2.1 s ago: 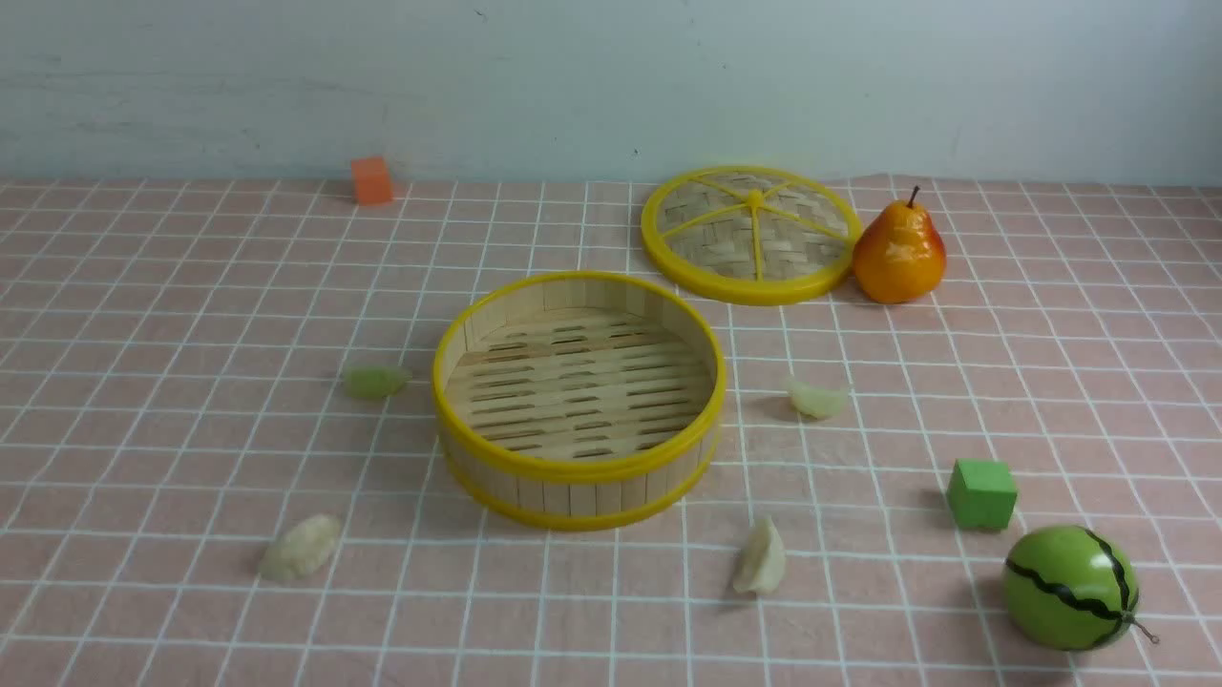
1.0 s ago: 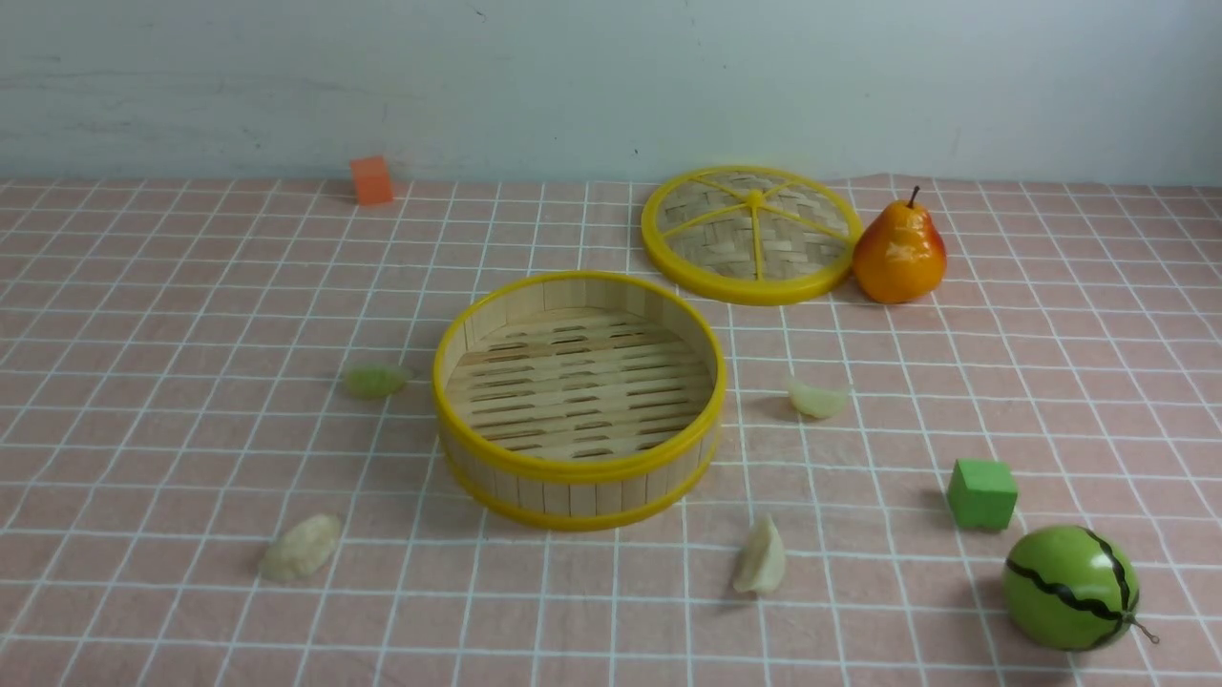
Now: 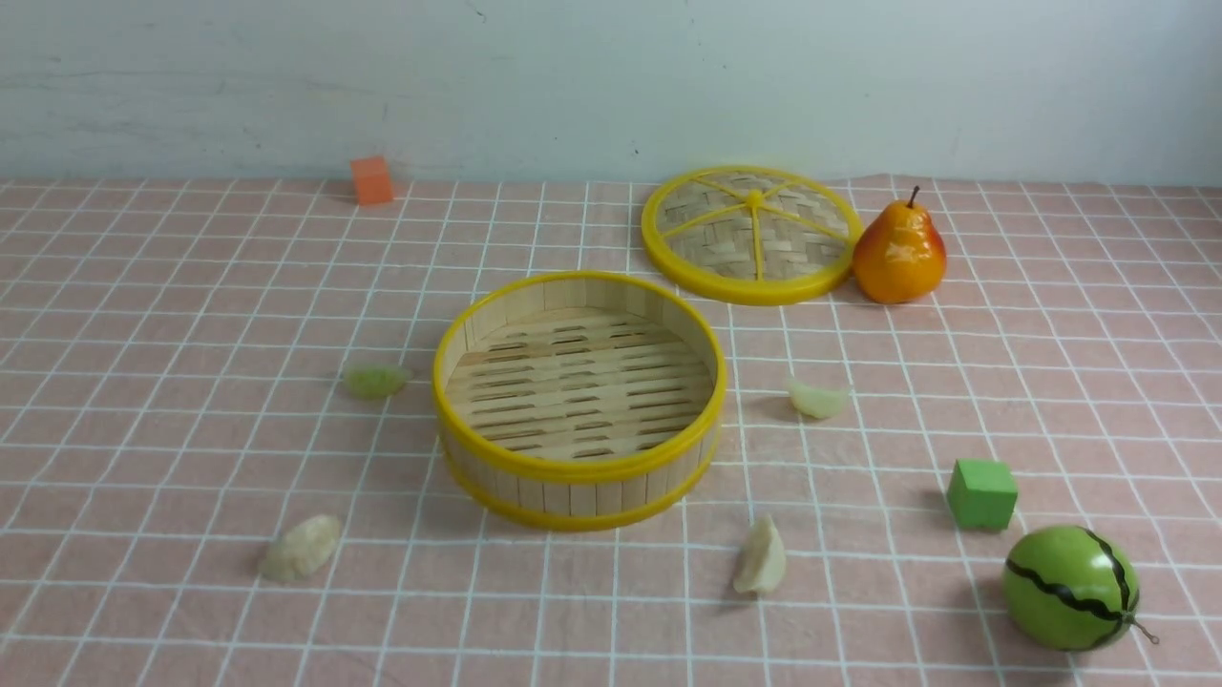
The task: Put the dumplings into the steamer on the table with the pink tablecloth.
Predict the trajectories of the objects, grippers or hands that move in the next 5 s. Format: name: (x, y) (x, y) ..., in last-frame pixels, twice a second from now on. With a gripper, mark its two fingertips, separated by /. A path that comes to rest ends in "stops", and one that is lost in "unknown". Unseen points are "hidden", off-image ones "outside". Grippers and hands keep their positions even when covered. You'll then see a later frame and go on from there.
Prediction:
white dumpling: (302, 548) (302, 548) (302, 548) (299, 555) (305, 565) (317, 571) (324, 564) (342, 546) (546, 374) (533, 421) (533, 420)
robot's left gripper: outside (77, 335)/(77, 335) (280, 469)/(302, 469) (264, 527)/(342, 554) (345, 484)/(352, 484) (433, 433)/(433, 433) (294, 527)/(357, 537) (327, 534)/(363, 538) (539, 356)/(571, 356) (488, 343)/(550, 345) (305, 322)/(367, 302)
robot's right gripper: outside outside outside outside outside outside outside/(1044, 682) outside/(1045, 680) (1034, 674)/(1046, 664) stops

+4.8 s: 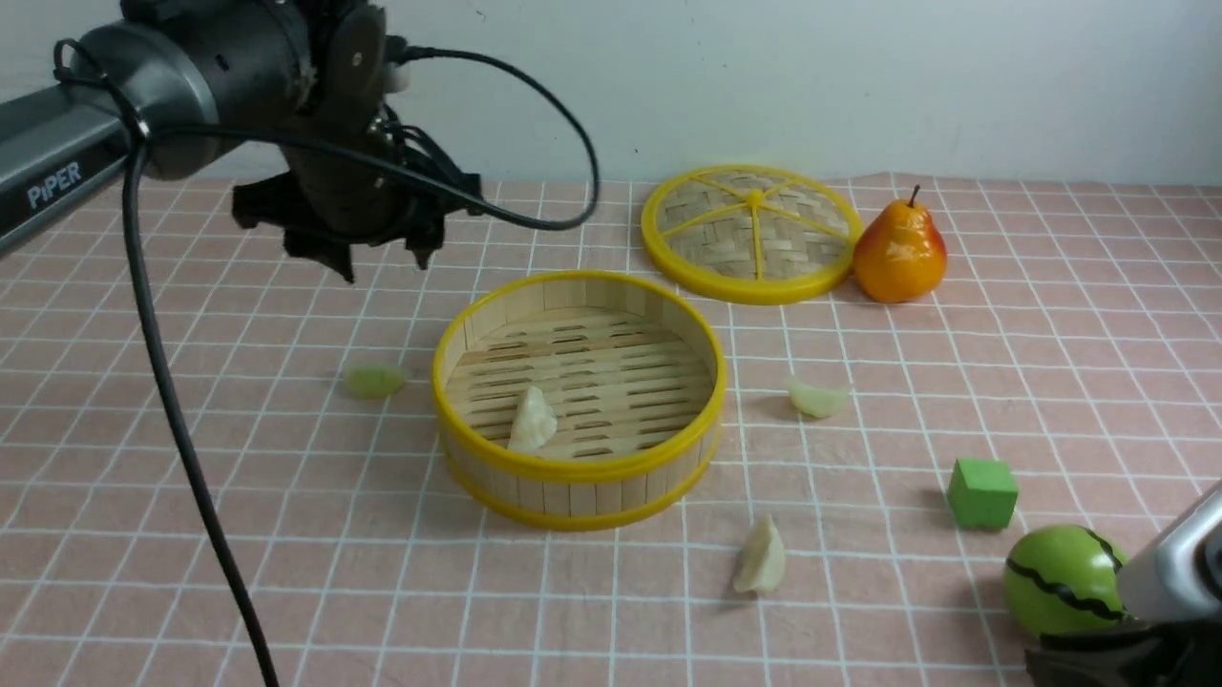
green dumpling: (374, 382) (374, 382) (377, 364) (419, 357) (487, 357) (556, 357) stops
pale green dumpling: (817, 401) (817, 401) (817, 401) (817, 401) (817, 401) (817, 401) (817, 401) (789, 370) (770, 362) (752, 353) hidden
robot's left gripper: (354, 255)/(422, 252) (319, 375)/(373, 346) (354, 389)/(379, 379) (514, 313)/(541, 315) (511, 319)/(569, 336) (334, 118)/(334, 118) (33, 601)/(33, 601) (28, 657)/(28, 657) (49, 626)/(49, 626) (103, 627)/(103, 627) (105, 611)/(105, 611)
robot's right gripper: (1033, 675)/(1047, 662) (1032, 676)/(1047, 662) (1027, 675)/(1044, 661) (1027, 673)/(1044, 658) (1012, 662)/(1033, 645) (798, 411)/(856, 387) (810, 409)/(855, 368) (812, 411)/(815, 409) (813, 334)/(814, 334) (715, 350)/(747, 315) (749, 361)/(766, 347)

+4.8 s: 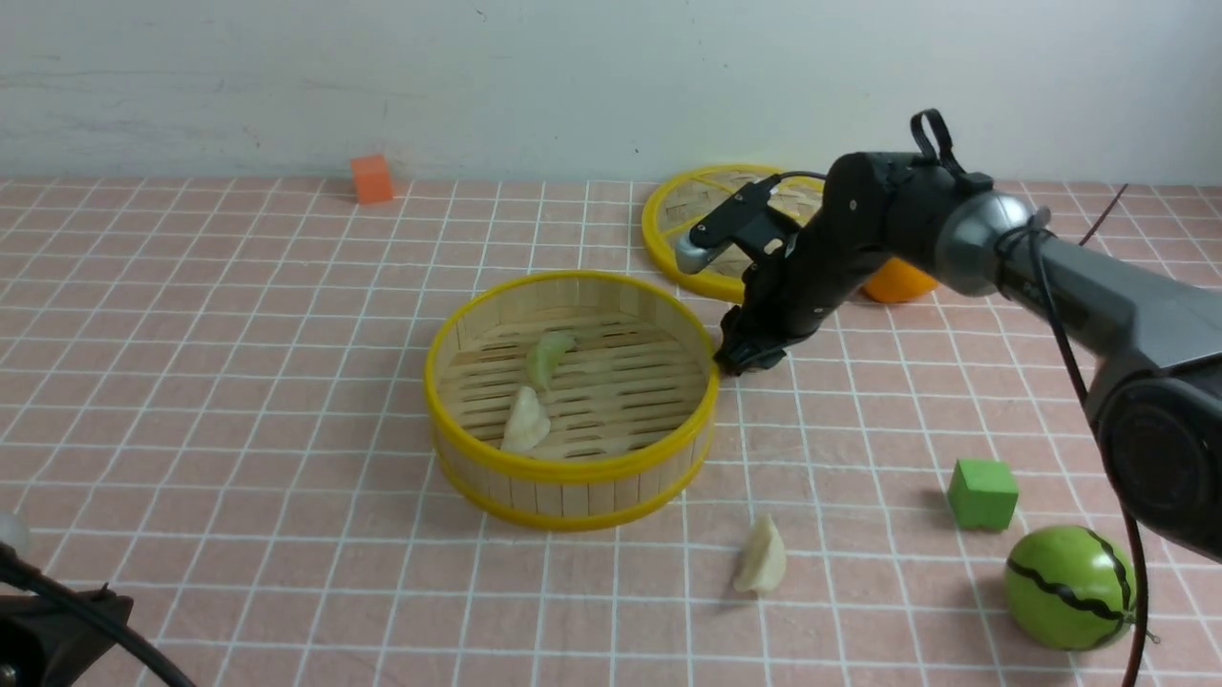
pale green dumpling: hidden (678, 235) (666, 264) (648, 307) (631, 351) stops
white dumpling: (760, 559) (760, 559) (760, 559) (760, 559) (760, 559) (721, 514) (677, 462) (632, 410) stops
robot's left gripper: (103, 616)/(103, 616) (116, 590)/(116, 590) (119, 583)/(119, 583) (113, 592)/(114, 593) (127, 570)/(130, 571) (126, 570)/(131, 571) (129, 561)/(136, 563) (119, 553)/(128, 556) (113, 552)/(124, 555) stops
robot's right gripper: (733, 368)/(757, 345) (718, 244)/(739, 234) (601, 351)/(627, 347) (671, 237)/(740, 231) (741, 542)/(798, 538) (750, 584)/(776, 573) (610, 363)/(636, 353) (602, 366)/(665, 334) (1040, 143)/(1041, 143) outside outside

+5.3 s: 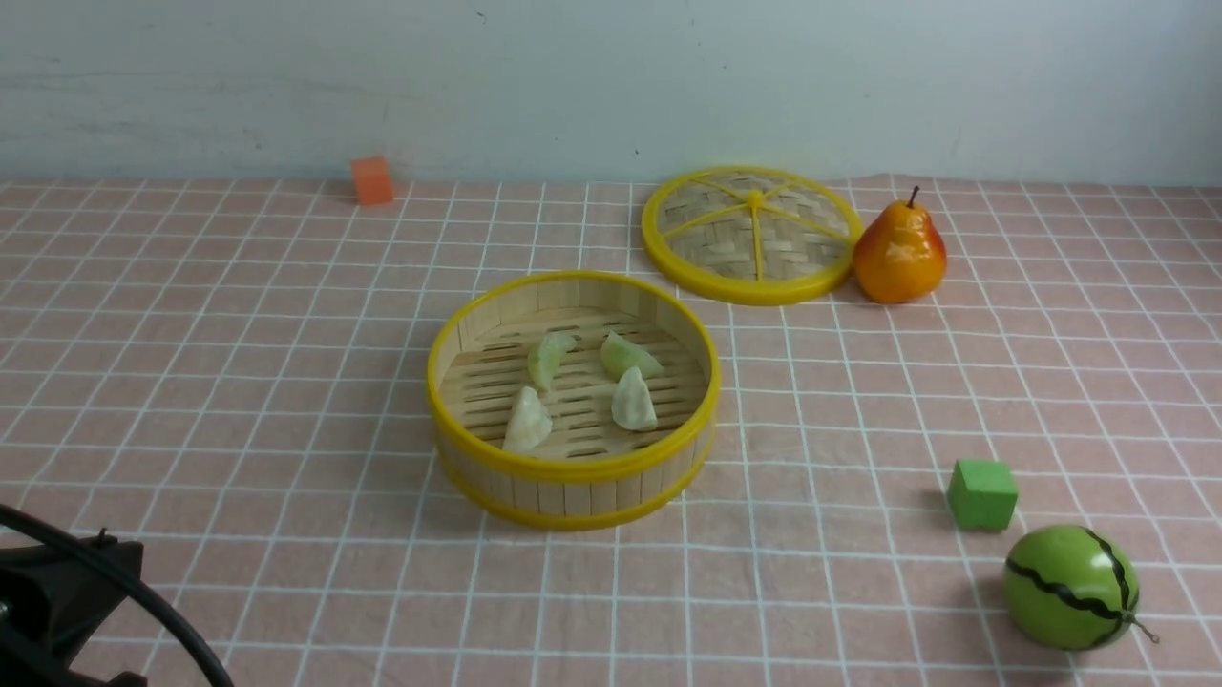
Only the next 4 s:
robot's left gripper: (107, 559)/(122, 564) (106, 560)/(124, 565) (105, 560)/(124, 565) (27, 654)/(49, 662) outside outside stops

